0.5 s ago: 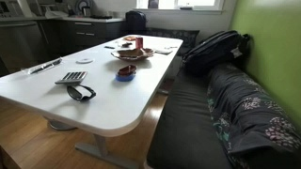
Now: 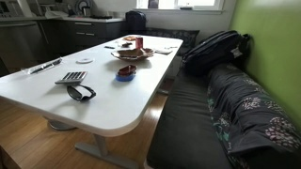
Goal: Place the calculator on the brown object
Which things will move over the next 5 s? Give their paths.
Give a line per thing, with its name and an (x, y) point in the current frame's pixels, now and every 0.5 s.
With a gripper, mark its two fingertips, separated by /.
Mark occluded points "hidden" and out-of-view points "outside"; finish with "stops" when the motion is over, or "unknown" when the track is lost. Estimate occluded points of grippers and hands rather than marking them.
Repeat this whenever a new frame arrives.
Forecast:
gripper: outside outside/(23, 8) (47, 52)/(36, 46) (48, 57)/(37, 49) (56, 62)/(41, 49) (60, 66)/(38, 49) (70, 70)/(49, 53) (85, 78)/(67, 63) (86, 80)/(70, 64) (88, 81)/(73, 66) (87, 84)/(74, 70)

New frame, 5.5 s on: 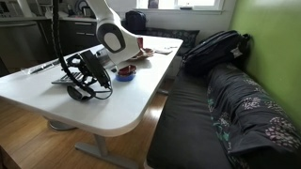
grey calculator: (69, 78) (67, 77) (72, 65) (76, 54) (91, 47) (108, 42) (123, 39) (127, 50) (129, 54) stops
gripper: (74, 85)/(63, 71) (72, 84)/(66, 77) (72, 79)/(70, 77) (79, 59)/(77, 57) (85, 54)/(83, 51) (112, 41)/(111, 39) (123, 40)/(123, 38) (128, 51)/(128, 49) (127, 52)/(126, 50) (130, 55)/(129, 51) (129, 56)/(125, 45)

